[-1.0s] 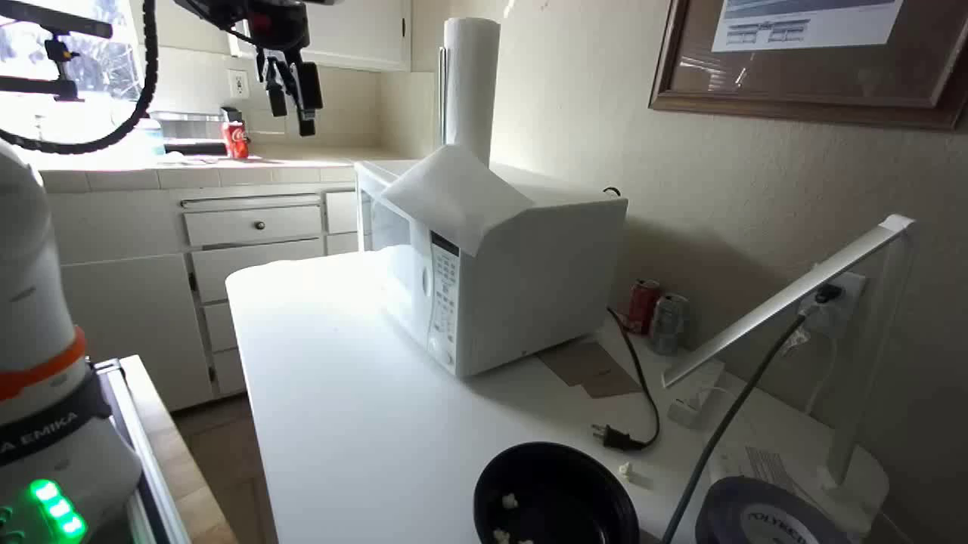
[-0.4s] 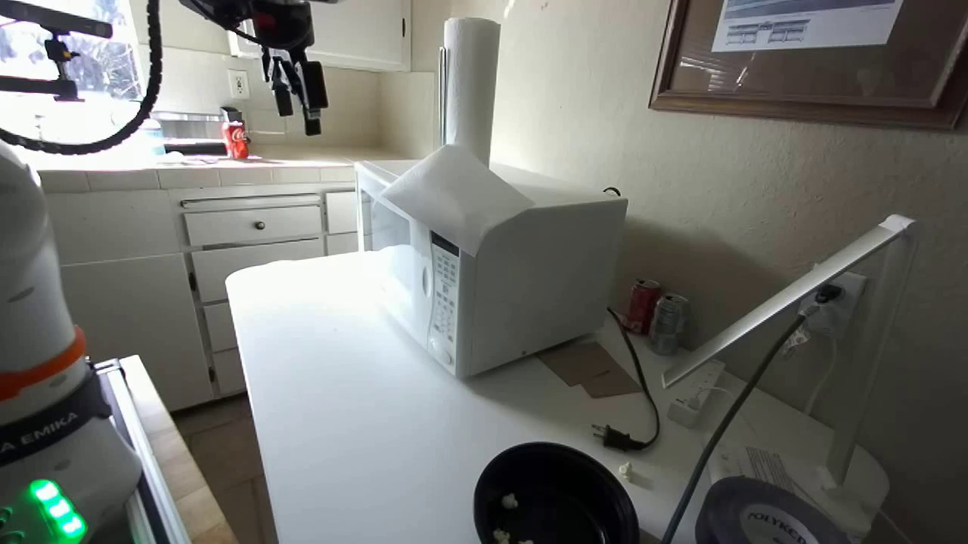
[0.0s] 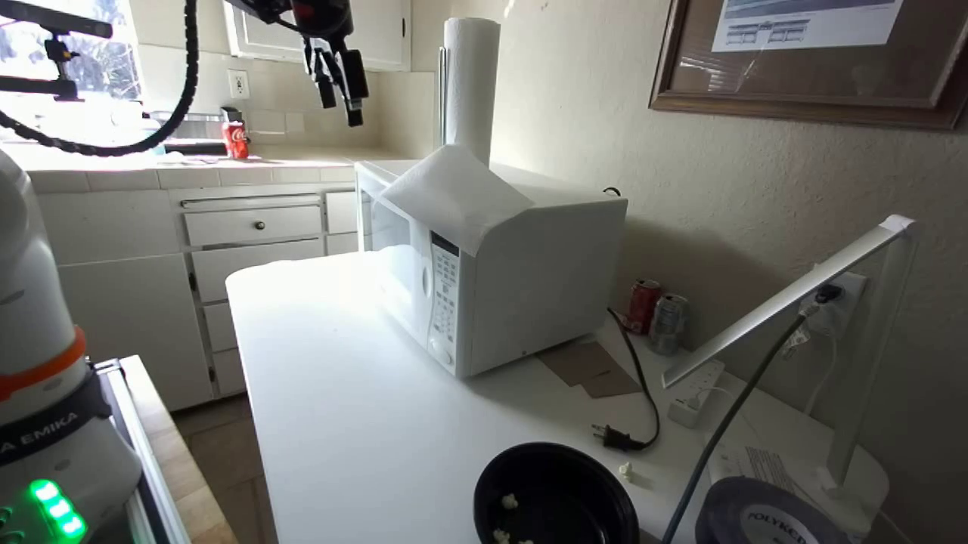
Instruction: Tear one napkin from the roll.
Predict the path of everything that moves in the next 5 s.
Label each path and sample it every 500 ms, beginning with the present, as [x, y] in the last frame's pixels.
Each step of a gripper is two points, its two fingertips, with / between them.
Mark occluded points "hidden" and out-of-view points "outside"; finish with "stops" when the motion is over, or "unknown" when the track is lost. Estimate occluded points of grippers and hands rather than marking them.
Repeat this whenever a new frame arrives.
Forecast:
white paper towel sheet: [455, 196] [455, 196] [455, 196] [455, 196] [455, 196] [456, 195] [463, 192] [477, 200] [491, 207] [507, 218] [521, 228]
gripper: [356, 125]/[330, 109] [416, 136]/[379, 124] [437, 146]/[397, 136] [449, 146]/[408, 138] [462, 156]/[422, 149] [457, 160]/[442, 158] [458, 157]/[457, 157] [472, 170]/[471, 170] [485, 175]/[484, 175] [499, 189]/[499, 189] [513, 197]/[512, 197]

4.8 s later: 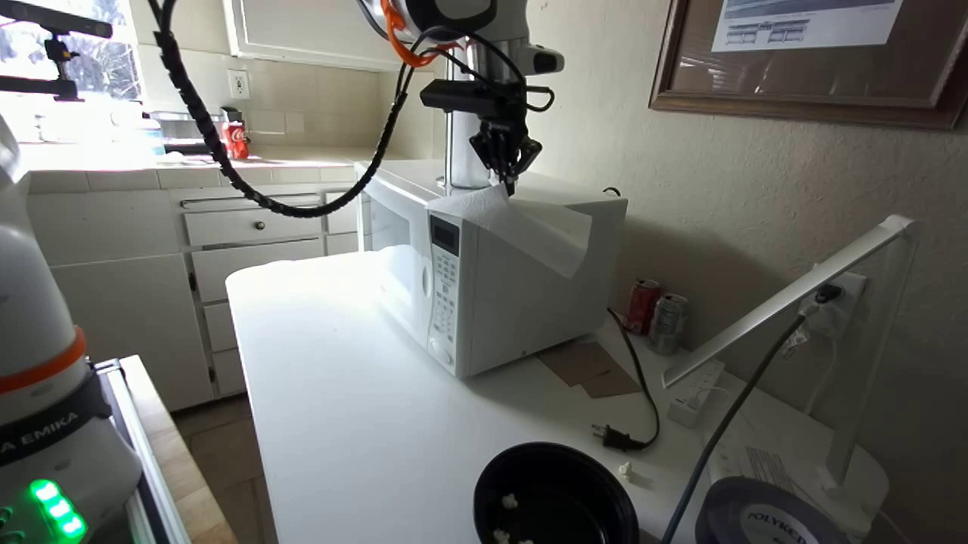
white paper towel sheet: [517, 225] [527, 232] [533, 237] [535, 240] [537, 249] [532, 242] [515, 215] [509, 230] [523, 331] [538, 432] [542, 454]
gripper: [508, 195]/[508, 195] [516, 203]/[516, 203] [523, 208]/[522, 208] [519, 210]/[519, 210] [526, 219]/[525, 219] [532, 213]/[532, 213] [535, 175]/[534, 175] [535, 155]/[534, 155] [534, 169]/[518, 164] [545, 168]/[504, 155] [534, 147]/[490, 131]

